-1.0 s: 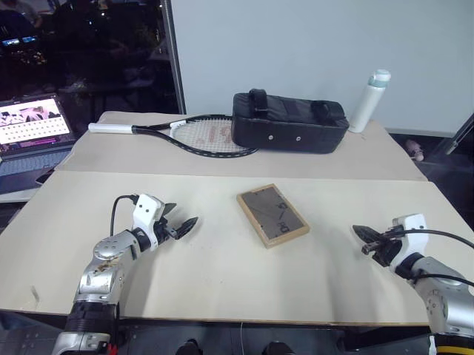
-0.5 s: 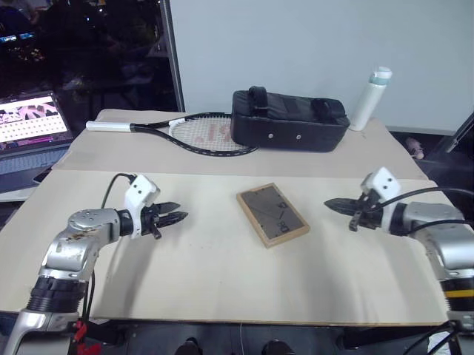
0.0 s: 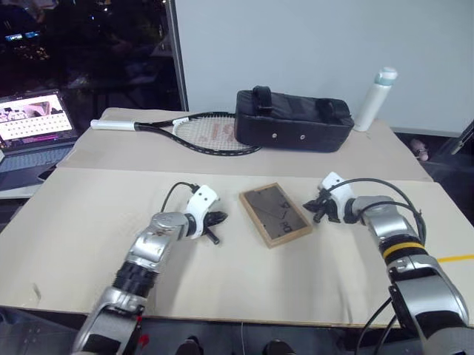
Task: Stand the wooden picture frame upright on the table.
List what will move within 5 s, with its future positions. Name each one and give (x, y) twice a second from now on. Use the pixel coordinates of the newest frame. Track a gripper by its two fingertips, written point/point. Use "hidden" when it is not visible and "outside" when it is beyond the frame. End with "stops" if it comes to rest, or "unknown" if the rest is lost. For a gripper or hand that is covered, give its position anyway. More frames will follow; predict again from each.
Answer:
wooden picture frame: (273, 214) (260, 223) (245, 234) (241, 236) (250, 236) (250, 234) (242, 212) (245, 206) (245, 194) (230, 167) (250, 181)
left gripper: (227, 215)/(224, 214) (223, 222)/(220, 220) (208, 229)/(205, 228) (204, 232)/(197, 238) (243, 245)/(234, 253) (254, 250)/(243, 255) (248, 235)/(238, 237) (246, 234)/(237, 234) (247, 223)/(237, 225) (236, 191)/(227, 197) (256, 201)/(246, 207)
right gripper: (303, 206)/(305, 205) (288, 220)/(290, 218) (274, 237)/(276, 235) (278, 236)/(280, 235) (276, 240)/(279, 239) (280, 237)/(283, 236) (281, 181)/(285, 177) (255, 200)/(260, 185) (258, 207)/(267, 187) (304, 176)/(321, 155) (280, 165)/(281, 180)

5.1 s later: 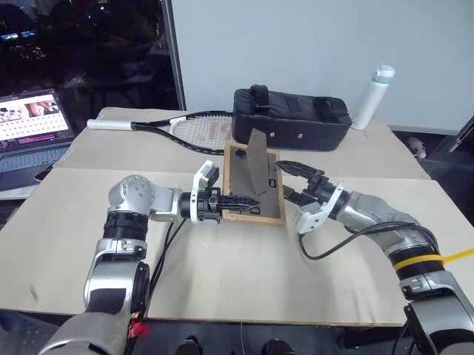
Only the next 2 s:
wooden picture frame: (254, 184) (272, 170) (295, 151) (301, 166) (295, 183)
left gripper: (260, 203)/(250, 209) (244, 210)/(234, 206) (224, 219)/(213, 203) (224, 226)/(211, 206) (232, 212)/(216, 194)
right gripper: (275, 163)/(273, 185) (282, 165)/(286, 178) (294, 169)/(300, 169) (297, 187)/(305, 183) (293, 201)/(301, 197)

